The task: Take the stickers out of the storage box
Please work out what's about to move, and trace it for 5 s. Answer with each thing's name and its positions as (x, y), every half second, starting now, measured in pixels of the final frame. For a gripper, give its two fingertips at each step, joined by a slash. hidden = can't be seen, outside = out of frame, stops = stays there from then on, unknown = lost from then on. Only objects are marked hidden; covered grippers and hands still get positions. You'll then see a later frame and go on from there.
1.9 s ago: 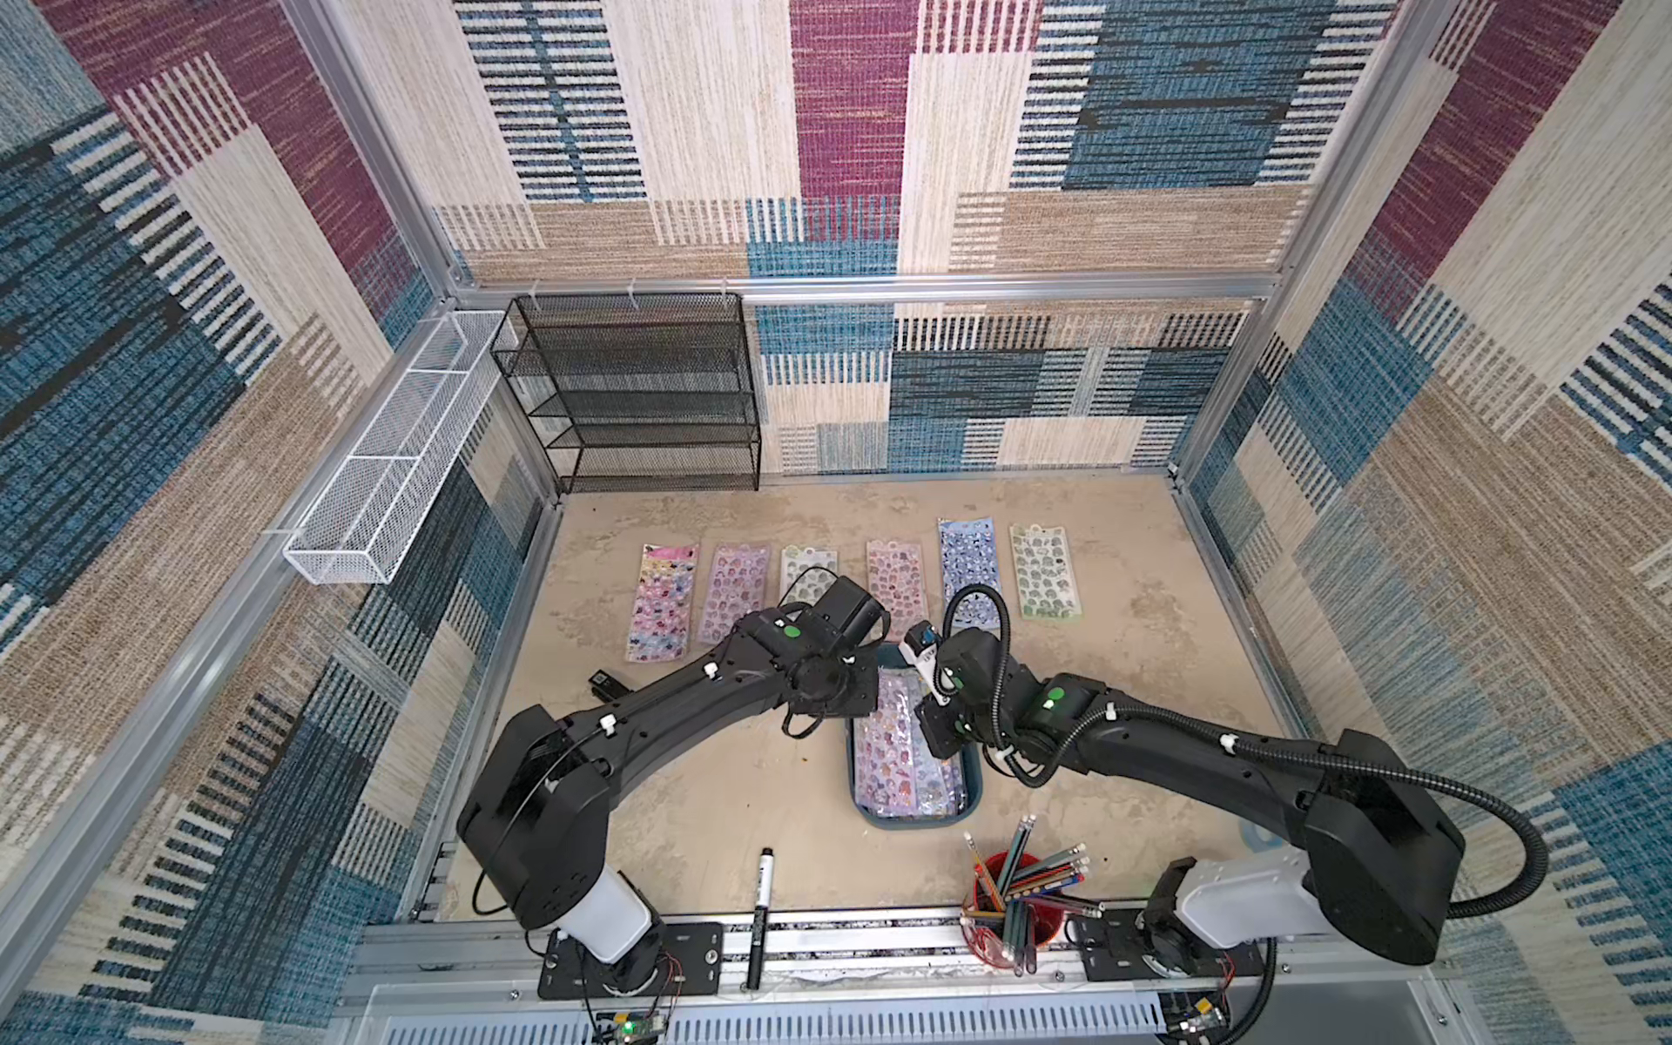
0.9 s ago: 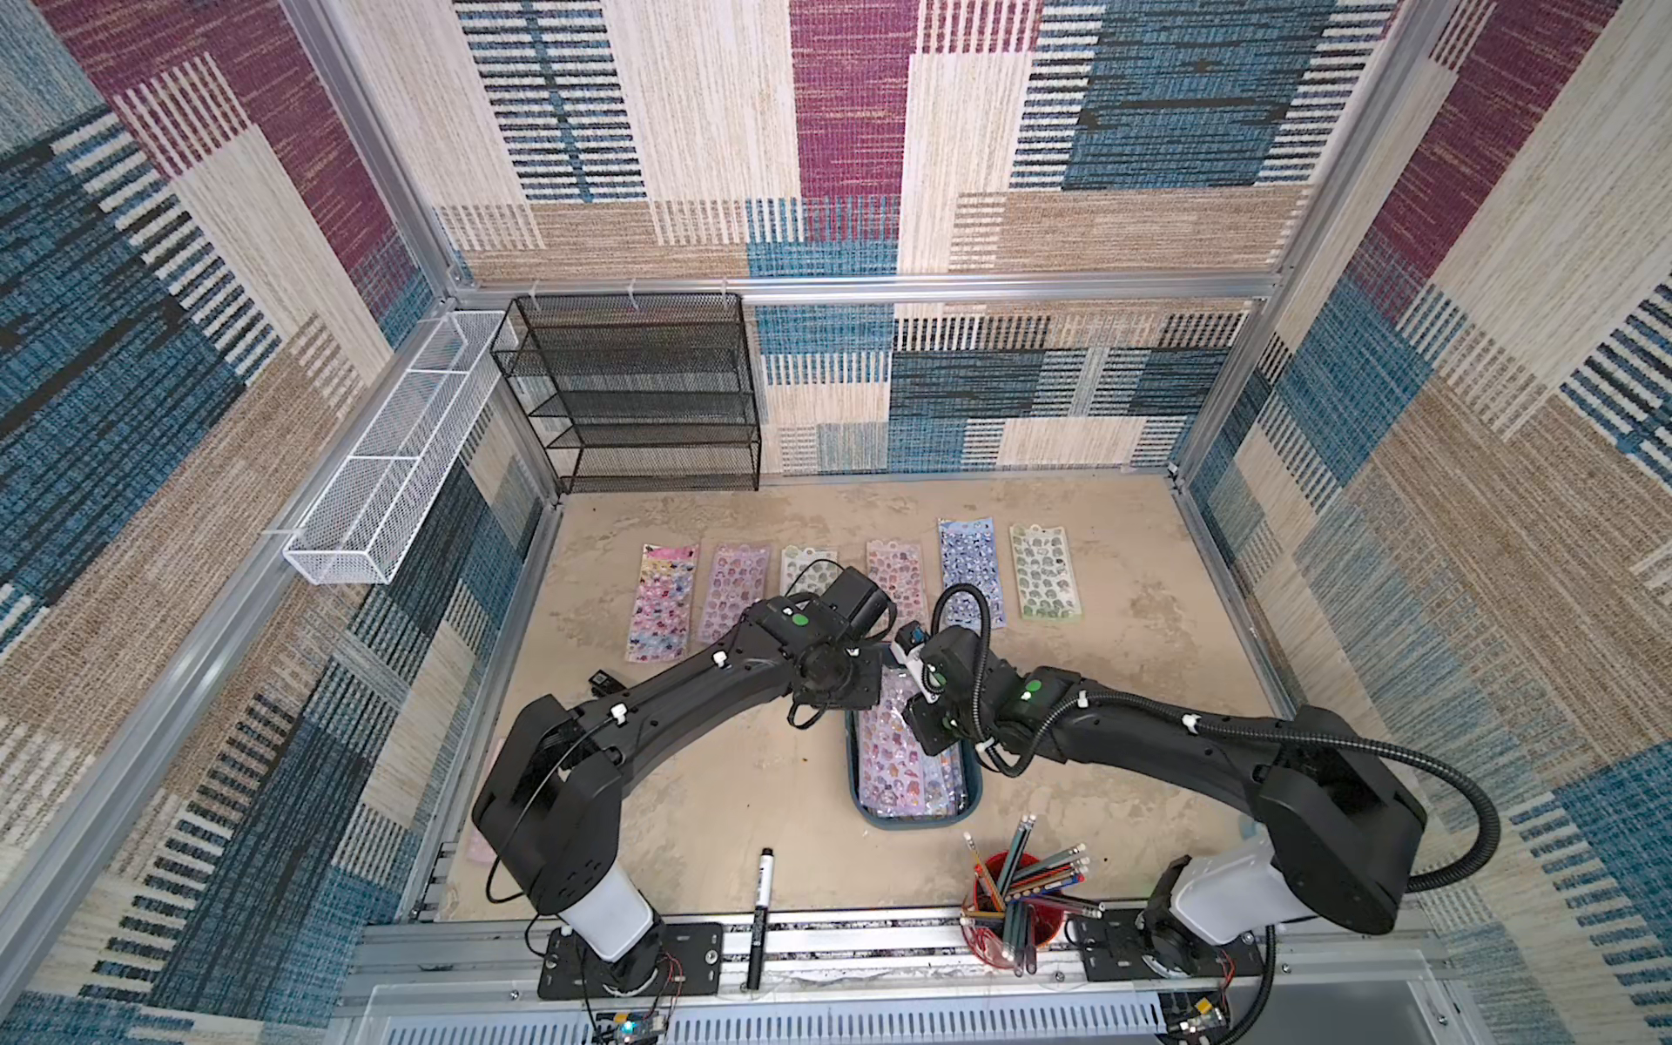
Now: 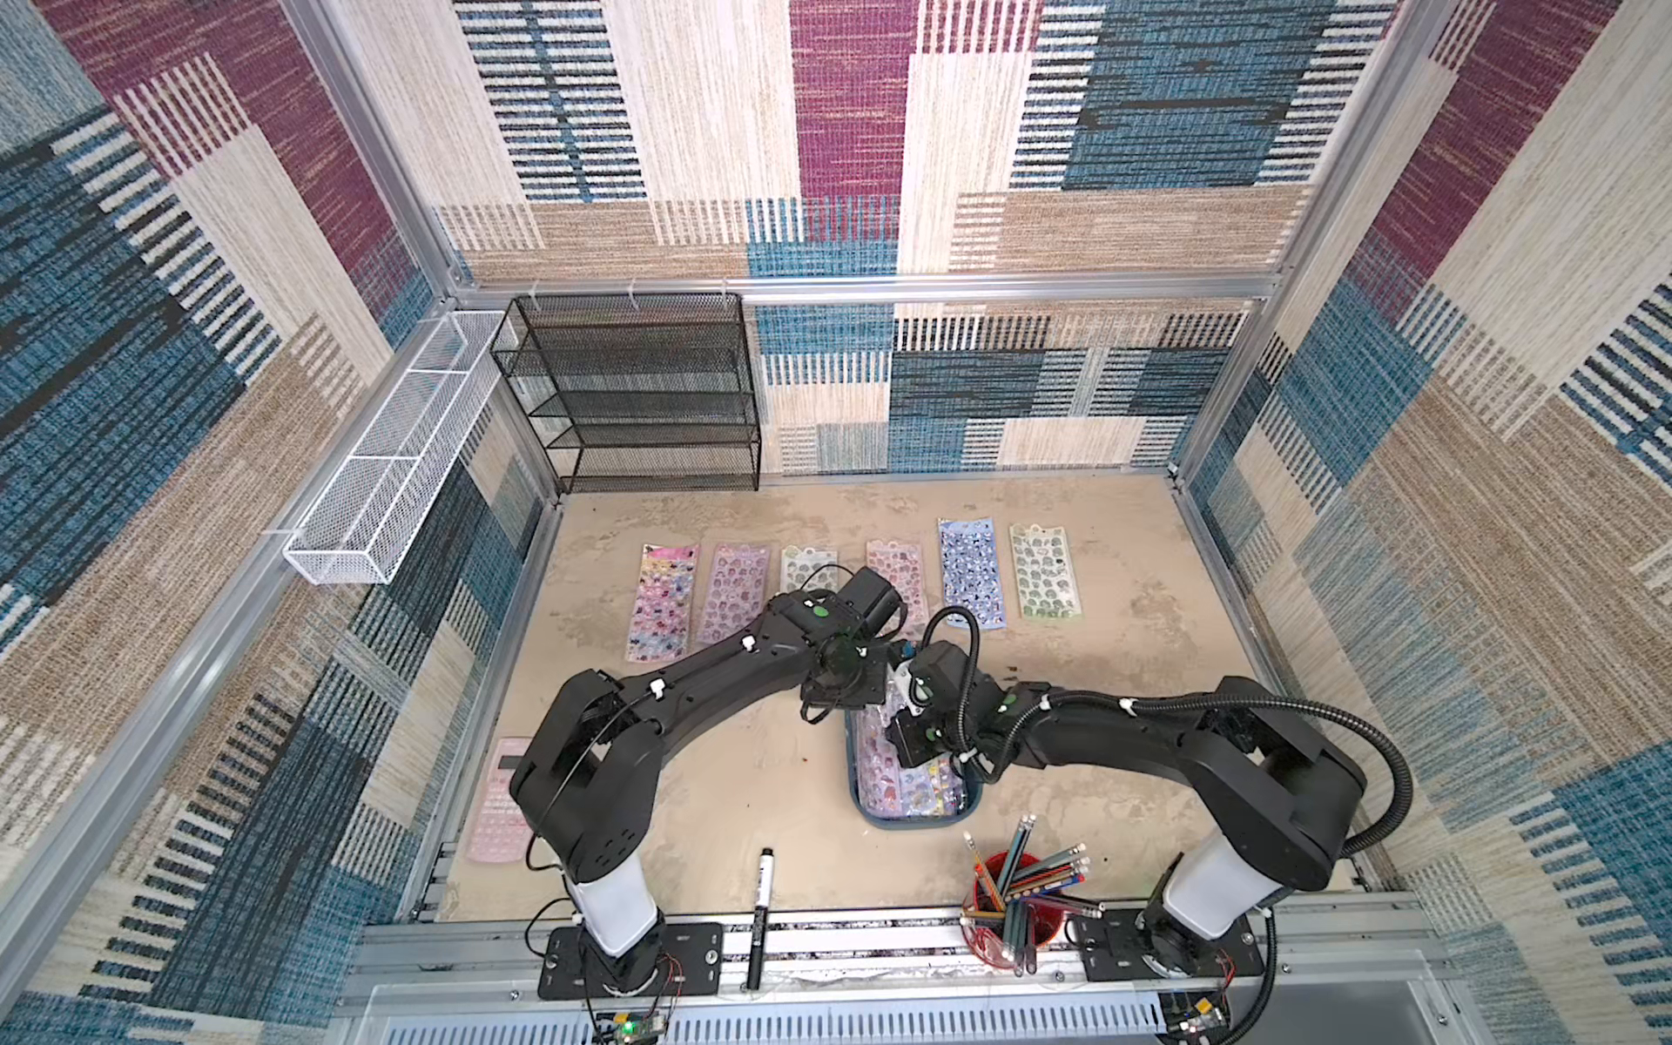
pink sticker sheet: (894, 737) (865, 708) (857, 655) (861, 632) (912, 604) (984, 566) (1055, 528) (1082, 546) (1095, 565) (1106, 576) (1118, 577)
robot's left gripper: (861, 698)/(862, 698) (853, 647)/(854, 647) (824, 613)/(825, 613) (827, 598)/(828, 598) (811, 593)/(844, 592) (795, 596)/(834, 593) (809, 614)/(844, 611) (802, 631)/(838, 633) stops
robot's right gripper: (887, 737)/(887, 737) (896, 671)/(922, 659) (890, 643)/(919, 613) (871, 674)/(871, 668) (869, 622)/(869, 622) (980, 575)/(981, 575) (1064, 544)/(1065, 544) (1092, 557)/(1093, 557) (1109, 569)/(1110, 569) (1124, 585)/(1126, 584) (1117, 596)/(1151, 590)

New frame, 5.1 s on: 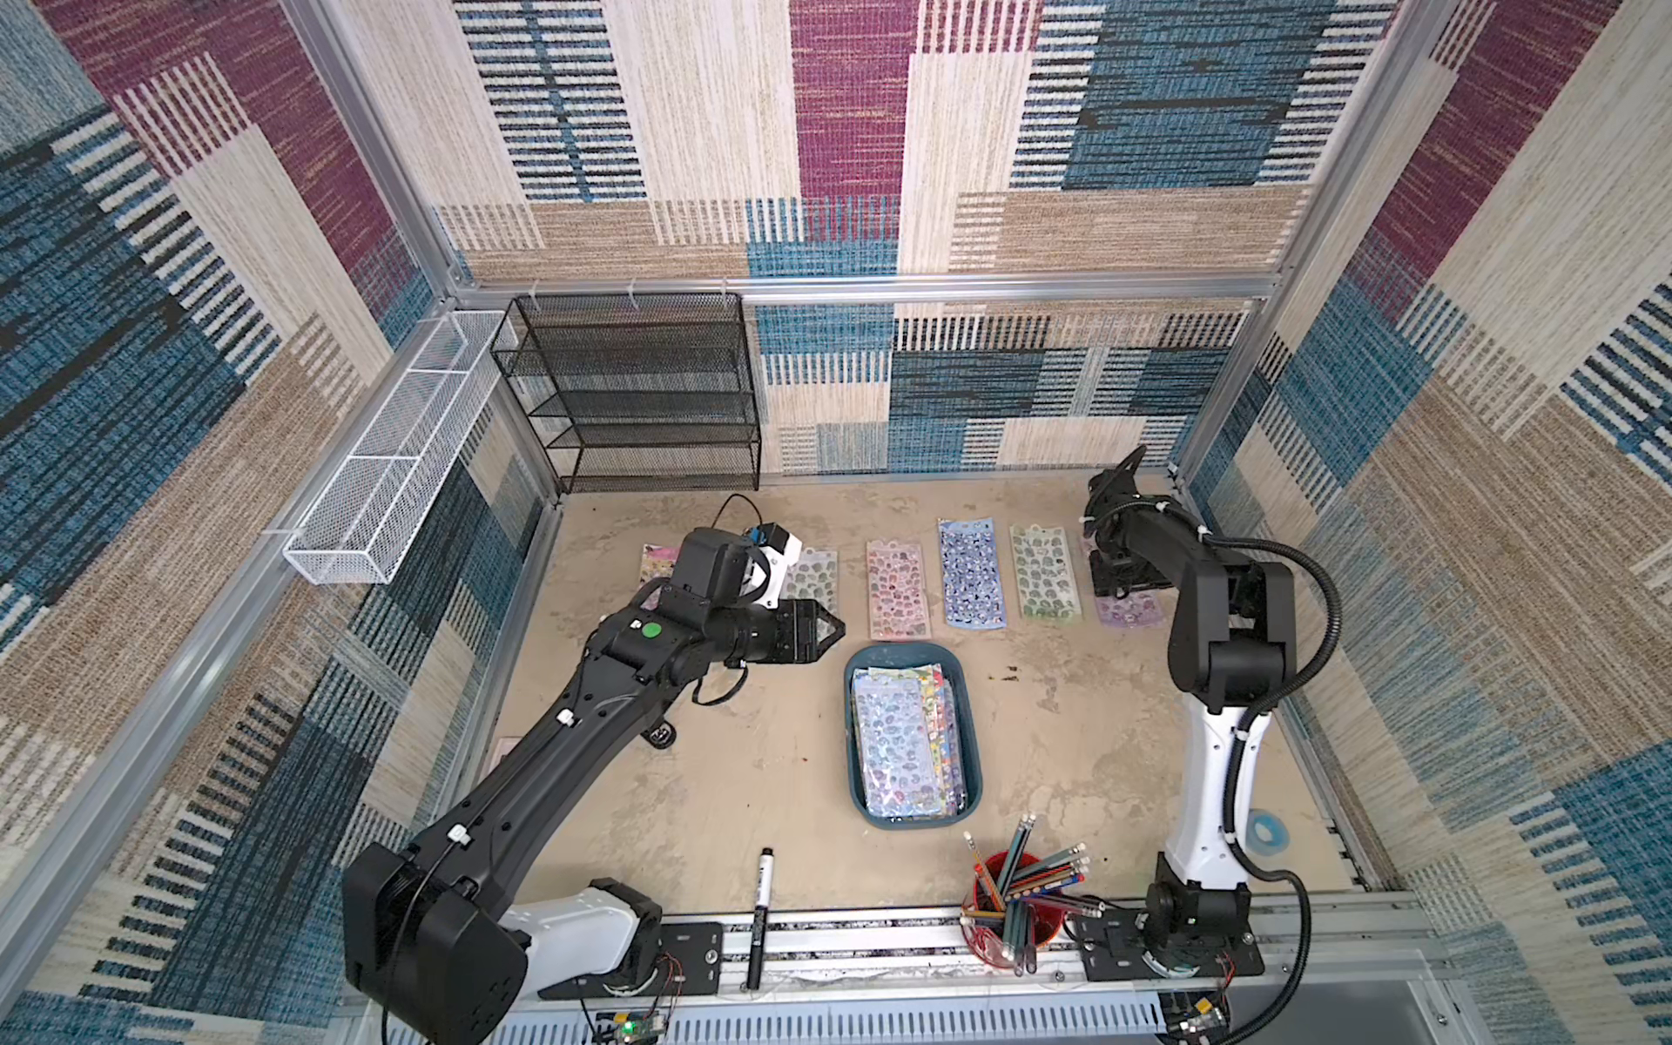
robot's left gripper: (811, 631)/(843, 630) (817, 628)/(847, 626) (810, 630)/(840, 629) (801, 639)/(832, 637) (790, 648)/(822, 645) (793, 646)/(825, 642) (794, 644)/(826, 639) (795, 639)/(826, 634) (793, 688)/(825, 684) (817, 714)/(844, 710) (838, 721)/(856, 718)
robot's right gripper: (1117, 598)/(1159, 591) (1116, 594)/(1165, 593) (1111, 577)/(1160, 579) (1127, 574)/(1129, 574) (1109, 572)/(1110, 572) (1112, 582)/(1113, 582) (1122, 583)/(1124, 583) (1134, 555)/(1135, 555) (968, 619)/(970, 618) (916, 717)/(942, 707) (901, 729)/(917, 724)

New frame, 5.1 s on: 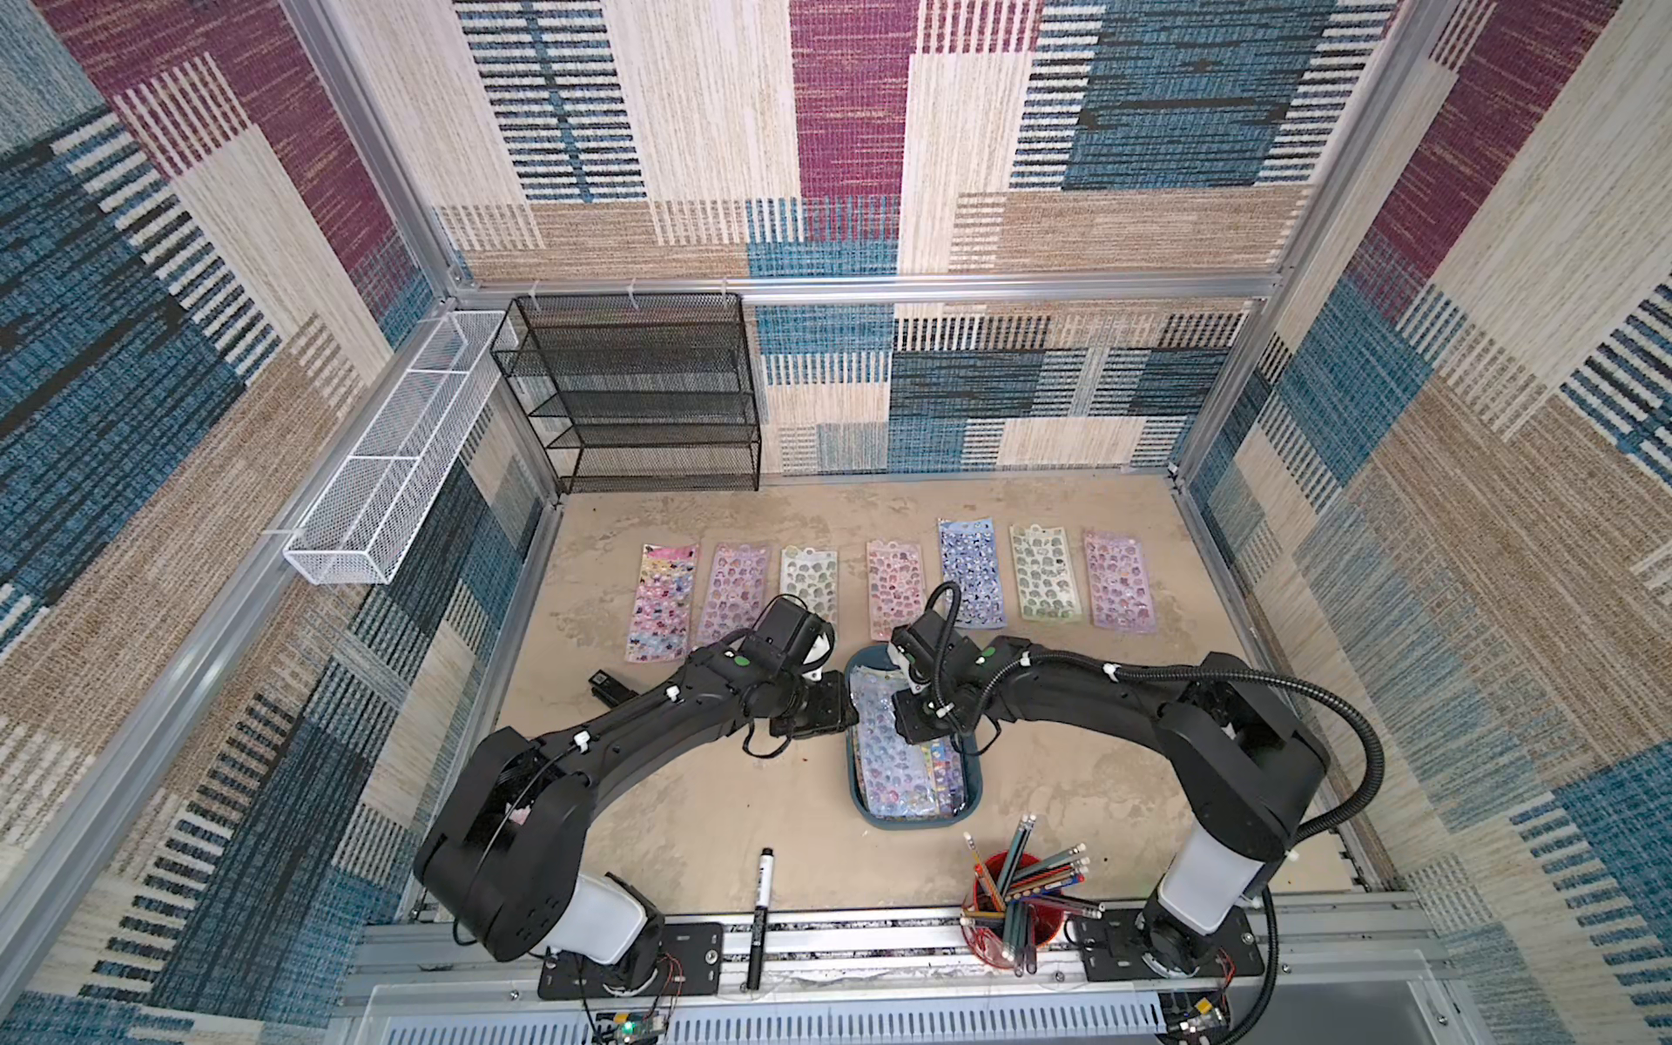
robot's left gripper: (841, 722)/(858, 719) (846, 721)/(867, 717) (832, 701)/(857, 697) (858, 704)/(861, 703) (847, 700)/(865, 698) (864, 696)/(865, 696) (873, 677)/(874, 677) (859, 664)/(871, 664) (842, 719)/(865, 718) (861, 723)/(867, 723) (864, 722)/(869, 722)
robot's right gripper: (897, 729)/(913, 725) (875, 732)/(898, 729) (874, 730)/(896, 728) (875, 729)/(897, 728) (889, 728)/(912, 727) (884, 729)/(906, 728) (886, 703)/(912, 702) (911, 654)/(933, 652) (909, 730)/(934, 724) (879, 747)/(899, 744) (893, 721)/(906, 719)

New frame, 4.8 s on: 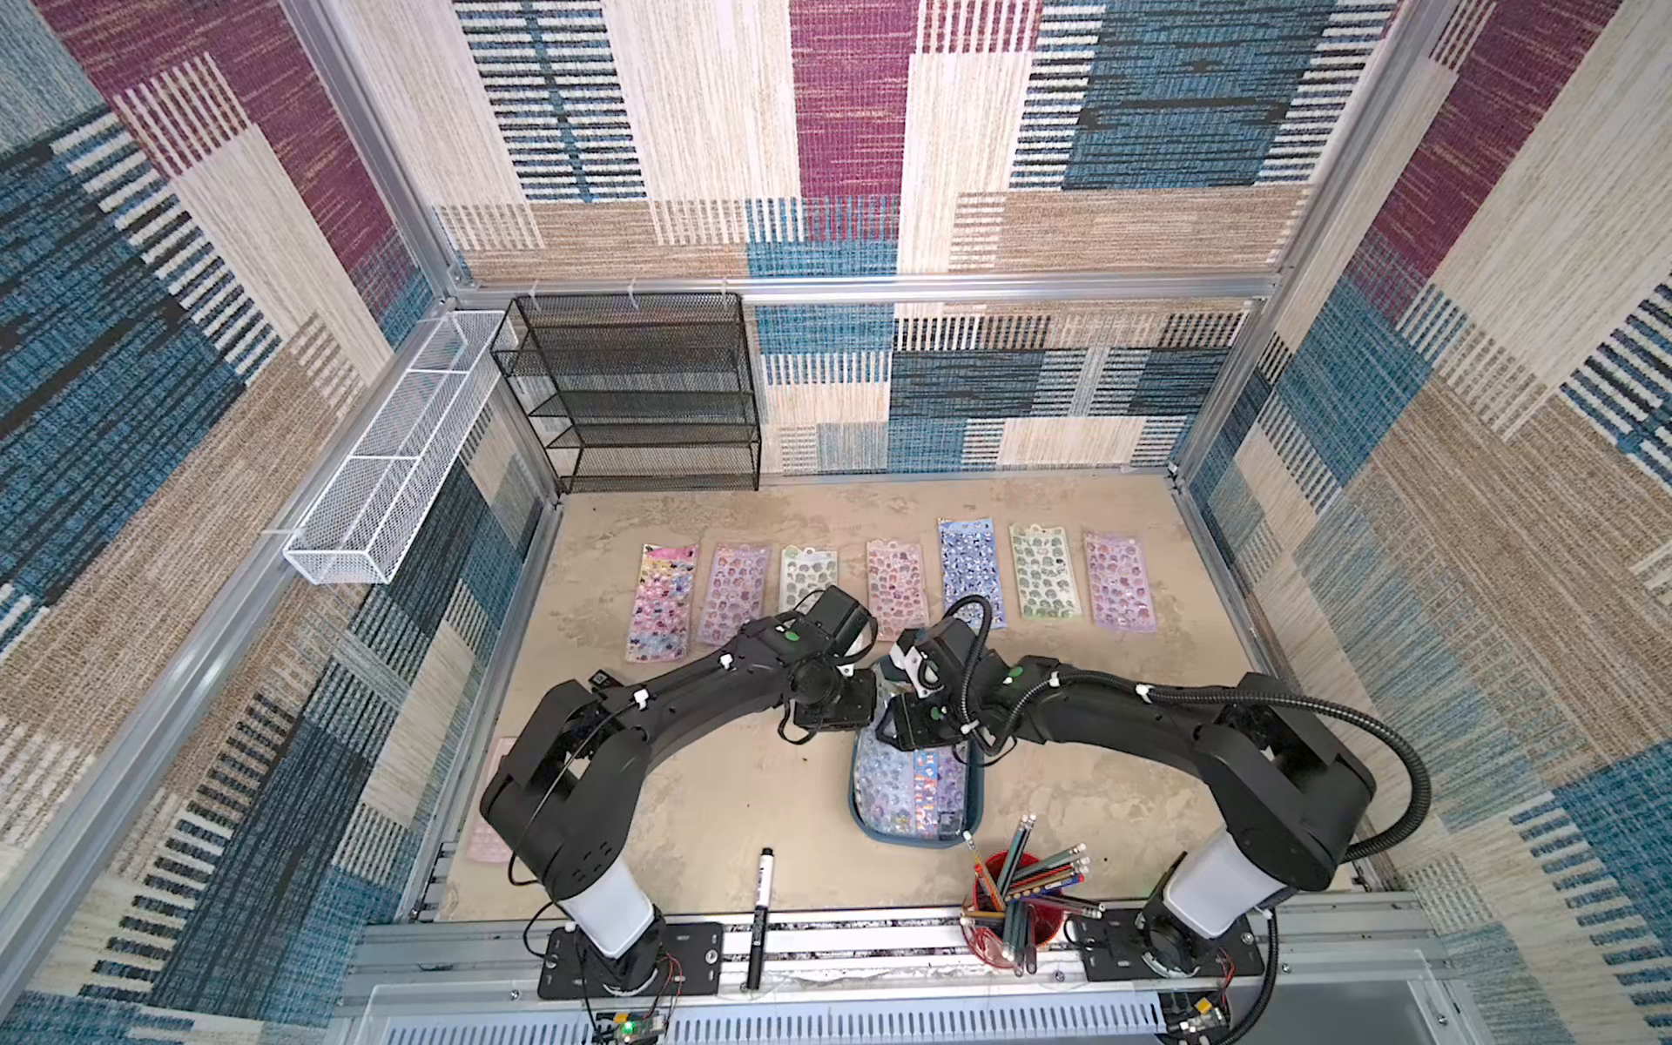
pale blue sticker sheet: (894, 752) (895, 752) (896, 752) (897, 752) (899, 752) (899, 752) (901, 752) (894, 710) (877, 640) (885, 615) (983, 590)
robot's left gripper: (864, 722)/(868, 722) (864, 721)/(868, 721) (847, 697)/(873, 696) (858, 710)/(878, 709) (873, 720)/(889, 719) (869, 715)/(890, 714) (884, 727)/(886, 727) (889, 674)/(891, 674) (853, 609)/(855, 608) (861, 590)/(862, 590) (829, 588)/(856, 579)
robot's right gripper: (877, 736)/(901, 733) (916, 740)/(916, 739) (913, 749)/(915, 748) (913, 747)/(915, 747) (913, 746)/(915, 746) (912, 746)/(915, 745) (911, 744)/(914, 743) (914, 668)/(931, 665) (925, 627)/(947, 622) (901, 639)/(902, 639) (974, 596)/(975, 596)

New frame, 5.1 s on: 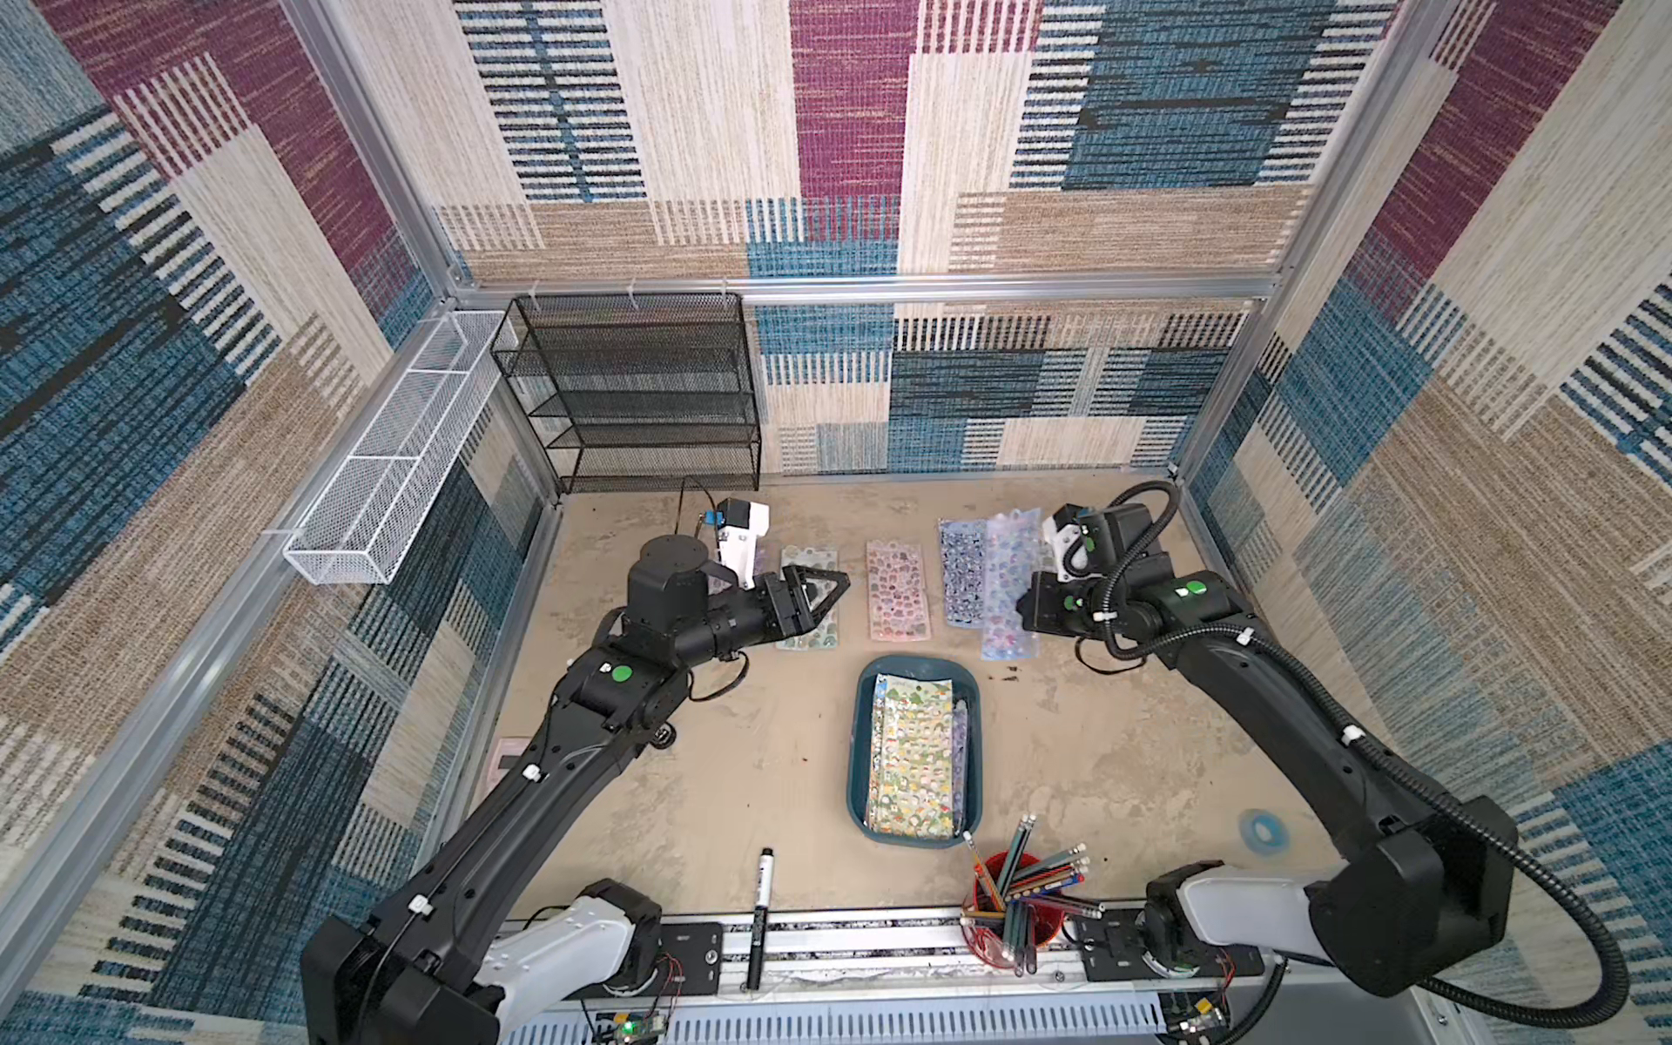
pale blue sticker sheet: (1011, 585) (1139, 645) (1173, 648) (1160, 663) (1158, 687) (1163, 689) (1165, 690) (1168, 690) (1189, 695) (1202, 699) (1215, 703)
robot's left gripper: (818, 589)/(848, 581) (811, 611)/(844, 605) (819, 619)/(849, 614) (823, 623)/(851, 618) (829, 629)/(855, 622) stops
robot's right gripper: (1018, 605)/(1019, 605) (1146, 653)/(1146, 653) (1183, 655)/(1184, 655) (1168, 681)/(1169, 681) (1172, 717)/(1184, 720) (1198, 674)/(1243, 686) (1166, 686)/(1168, 687) (1159, 710)/(1161, 711) (1205, 704)/(1207, 705) (1161, 713)/(1163, 714) (1182, 730)/(1183, 730)

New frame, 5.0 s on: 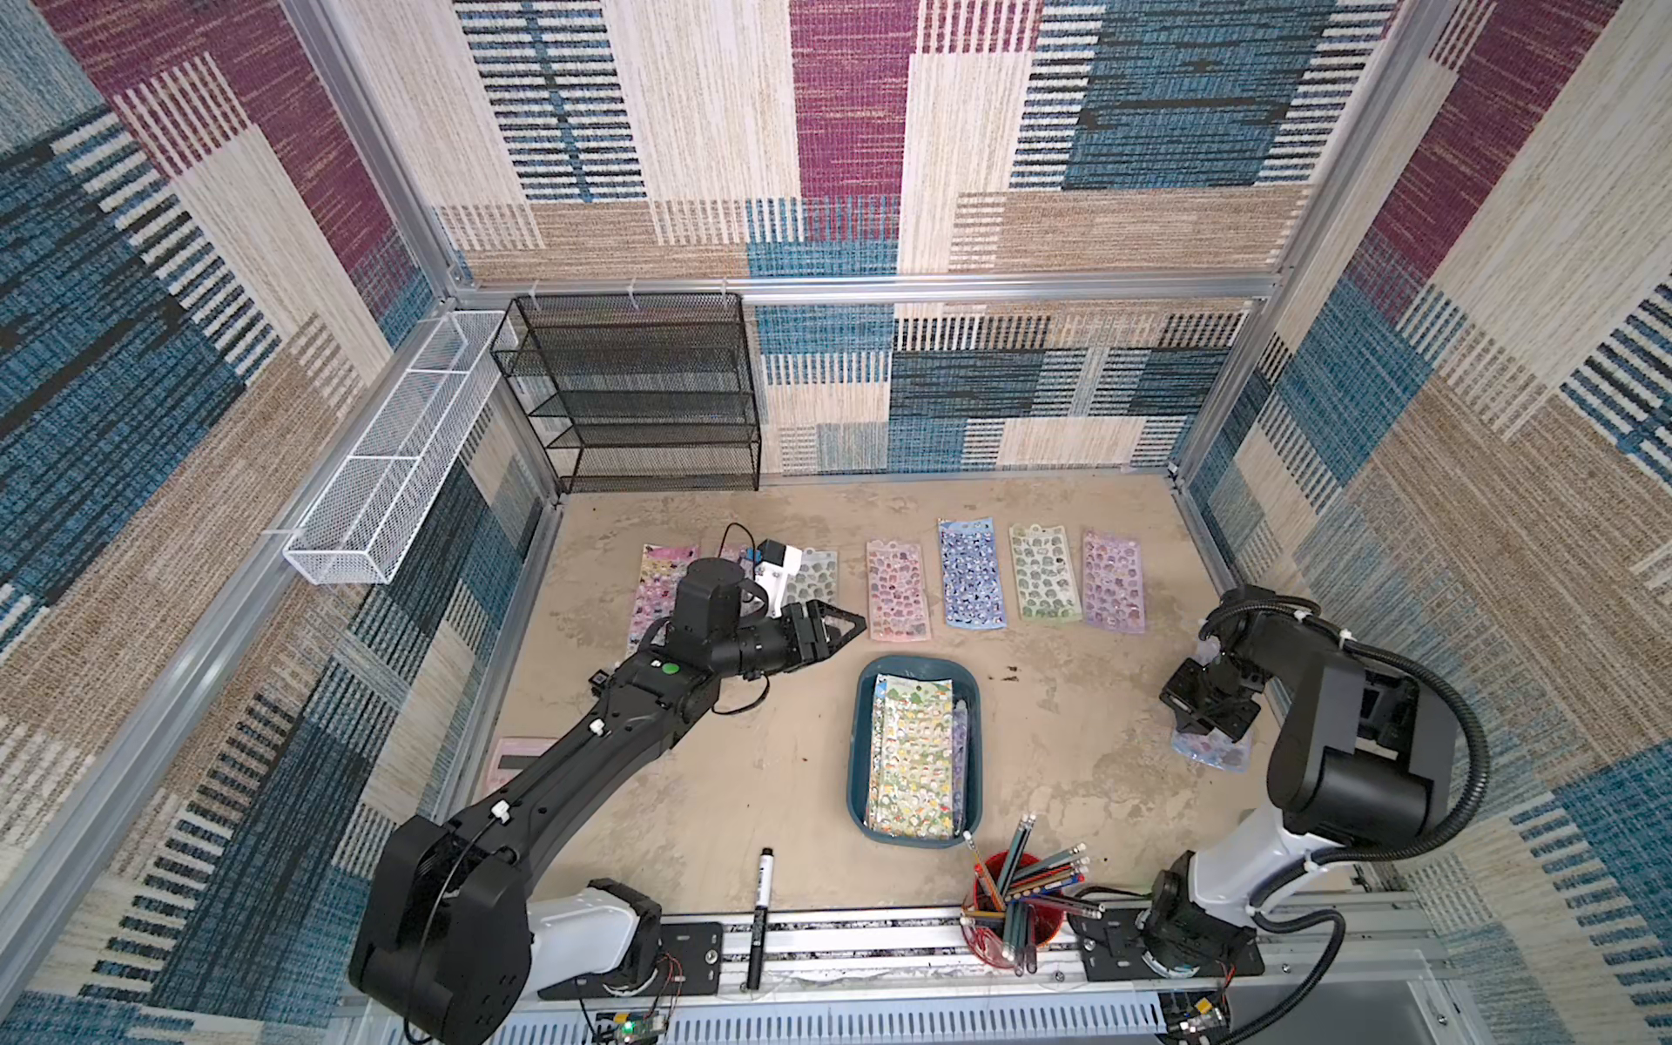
pale blue sticker sheet: (1215, 703) (1230, 700) (1230, 700) (1200, 670) (1184, 670) (1175, 671) (1190, 666) (1206, 659) stops
robot's right gripper: (1182, 730)/(1183, 730) (1226, 681)/(1227, 682) (1233, 670)/(1233, 670) (1202, 644)/(1203, 644) (1186, 634)/(1186, 635) (1162, 719)/(1162, 720) (1183, 709)/(1183, 710) (1185, 659)/(1216, 683) (1188, 647)/(1225, 669) (1173, 636)/(1199, 646) (1160, 688)/(1166, 692)

